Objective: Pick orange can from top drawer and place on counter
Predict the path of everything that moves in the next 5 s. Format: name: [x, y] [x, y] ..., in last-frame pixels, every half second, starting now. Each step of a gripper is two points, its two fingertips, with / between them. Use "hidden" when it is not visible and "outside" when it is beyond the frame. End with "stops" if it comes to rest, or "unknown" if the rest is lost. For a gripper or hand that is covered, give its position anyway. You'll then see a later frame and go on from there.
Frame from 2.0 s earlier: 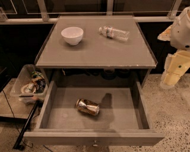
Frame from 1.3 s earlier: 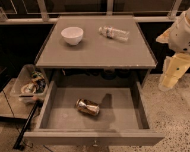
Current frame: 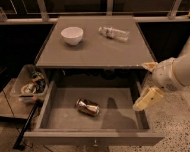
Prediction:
robot gripper: [142, 65]/[135, 108] [142, 62]/[133, 106] [135, 64]/[125, 106] [126, 72]/[116, 109] [118, 78]/[108, 114] [111, 84]/[101, 118] [103, 90]/[94, 123] [99, 90]/[88, 121] [94, 89]/[83, 120] [91, 90]/[79, 119] [90, 91]/[80, 117]

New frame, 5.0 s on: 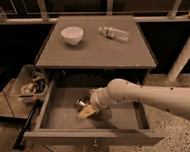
orange can: [88, 107] [87, 107] [87, 108] [88, 108] [89, 107] [89, 109] [89, 110] stops
robot gripper: [90, 91]/[80, 117] [86, 97]/[80, 111] [85, 98]/[80, 109] [84, 98]/[81, 107] [84, 99]/[84, 102] [84, 97]/[85, 100] [84, 97]/[85, 99] [89, 94]/[88, 105] [99, 85]/[97, 123] [98, 85]/[95, 122] [96, 84]/[91, 121]

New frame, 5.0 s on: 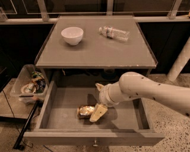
orange can: [89, 112] [89, 112] [89, 112] [89, 112] [89, 112] [89, 112] [88, 111] [92, 109] [96, 105] [99, 96] [107, 83]
robot gripper: [96, 84]/[91, 121] [96, 85]/[89, 121] [95, 89]/[87, 124] [95, 94]/[85, 126] [93, 96]/[84, 124] [90, 102]/[85, 117] [89, 103]/[85, 116] [92, 102]/[88, 114] [96, 97]/[93, 110] [99, 88]/[95, 101] [106, 74]/[103, 87]

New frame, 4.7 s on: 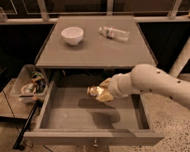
orange can: [100, 94] [110, 77] [114, 69] [116, 65] [117, 62] [118, 59] [118, 56] [110, 44] [106, 37] [107, 35] [109, 27]
robot gripper: [100, 85]/[96, 99] [110, 68]/[106, 82] [114, 60]/[110, 74] [115, 57]/[111, 70] [117, 54]/[112, 66] [118, 52]/[113, 63] [119, 49]/[113, 59] [111, 37]/[106, 49] [107, 30]/[102, 43] [108, 28]/[102, 39] [111, 20]/[104, 31]

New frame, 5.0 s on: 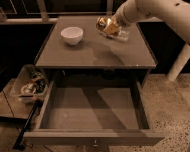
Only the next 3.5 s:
orange can: [109, 27] [115, 29] [116, 34] [113, 40] [107, 45] stops
robot gripper: [111, 20]/[104, 31] [117, 22]/[111, 33] [119, 27]/[112, 38] [116, 33]/[110, 44] [109, 39]/[104, 49] stops

